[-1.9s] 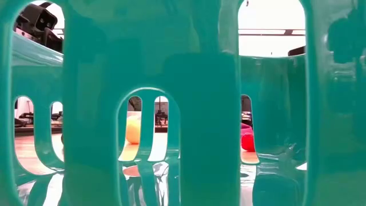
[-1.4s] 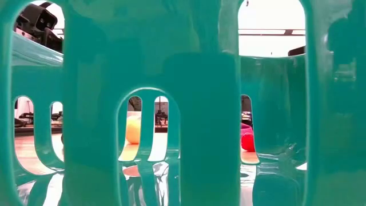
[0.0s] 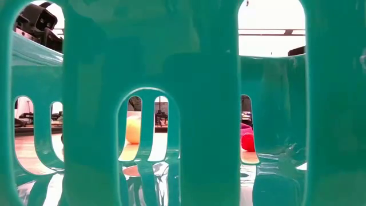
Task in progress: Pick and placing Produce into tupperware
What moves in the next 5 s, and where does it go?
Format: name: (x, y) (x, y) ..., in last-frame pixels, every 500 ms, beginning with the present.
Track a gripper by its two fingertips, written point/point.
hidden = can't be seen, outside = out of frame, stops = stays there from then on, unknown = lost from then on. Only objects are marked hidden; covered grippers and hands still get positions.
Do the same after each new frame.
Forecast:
right gripper: (257, 77)/(266, 77) (257, 77)/(266, 77) (257, 77)/(266, 77) (257, 77)/(266, 77) (260, 75)/(269, 75) (266, 71)/(275, 72) (271, 67)/(280, 68) (273, 43)/(294, 52) (271, 68)/(302, 75) (268, 103)/(308, 107) (272, 128)/(315, 132)

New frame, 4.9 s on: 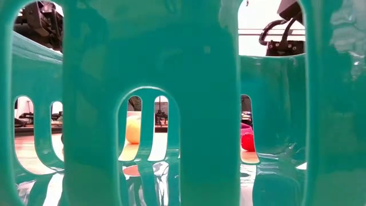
pink crumpled ball: hidden hidden hidden hidden hidden (246, 33) (242, 0) hidden (263, 2) (266, 48) (230, 103)
right gripper: (272, 124)/(315, 127) (274, 144)/(314, 147) (276, 148)/(309, 151) (276, 138)/(300, 143) (256, 93)/(285, 102) (237, 47)/(271, 61) (230, 8)/(259, 19) (242, 0)/(258, 2) (263, 3)/(260, 14) (260, 20)/(253, 8) outside

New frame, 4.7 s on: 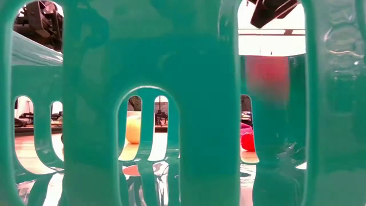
pink crumpled ball: (268, 77) (205, 121) (142, 165) (129, 173) stops
pink and white crumpled ball: hidden hidden hidden hidden hidden hidden hidden hidden (294, 0) (281, 16) (276, 88)
right gripper: (256, 27)/(249, 0) outside outside outside outside outside outside outside (303, 13)/(283, 1) (285, 23)/(270, 27) (261, 39)/(267, 44)

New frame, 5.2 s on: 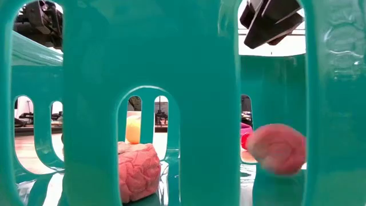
pink and white crumpled ball: (278, 149) (275, 178) (274, 184) stops
right gripper: (249, 48)/(272, 45) (257, 54)/(268, 29) (253, 74)/(270, 52) (242, 102)/(259, 92) (232, 128)/(247, 119) (228, 145)/(239, 136) (234, 148)/(236, 140) (236, 145)/(233, 139) (222, 117)/(227, 116) (203, 72)/(213, 76) (190, 11)/(202, 21)

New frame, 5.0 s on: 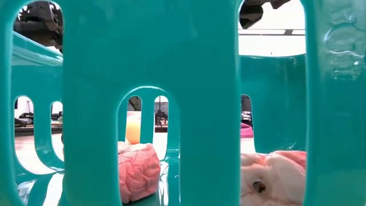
pink crumpled ball: (129, 173) (129, 173) (129, 173) (131, 172) (140, 168) (149, 166) stops
pink and white crumpled ball: (274, 184) (274, 184) (274, 184) (277, 183) (289, 174) (290, 168) stops
red raspberry: hidden hidden hidden (275, 52) (269, 149) (214, 147) (239, 154) (254, 157) stops
right gripper: (190, 11)/(202, 21) (209, 3)/(220, 13) (236, 22)/(240, 35) (254, 39)/(258, 51) (242, 42)/(269, 41) (235, 30)/(264, 33) (224, 54)/(253, 55) (216, 77)/(243, 77) (212, 100)/(234, 99) (209, 124)/(226, 121) (209, 130)/(222, 128)

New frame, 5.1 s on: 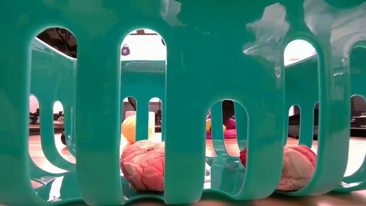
pink crumpled ball: (149, 166) (149, 166) (149, 166) (149, 166) (149, 166) (149, 166) (150, 166) (159, 164) stops
pink and white crumpled ball: (290, 168) (290, 168) (290, 168) (290, 168) (290, 168) (290, 168) (291, 167) (299, 163) (281, 162) (253, 163) (234, 164)
red raspberry: (254, 158) (254, 158) (254, 158) (254, 158) (254, 158) (254, 158) (254, 158) hidden hidden hidden (285, 161)
yellow lemon: (214, 127) (214, 122) hidden hidden hidden hidden hidden (238, 128) (243, 129) (249, 132) (254, 133)
right gripper: (209, 130)/(222, 129) (209, 125)/(221, 123) (210, 93)/(225, 93) (211, 59)/(228, 61) (217, 34)/(236, 38) (228, 24)/(250, 29) (248, 43)/(269, 52) (242, 45)/(276, 54) (244, 51)/(278, 58) (248, 58)/(279, 63) (252, 63)/(280, 66)

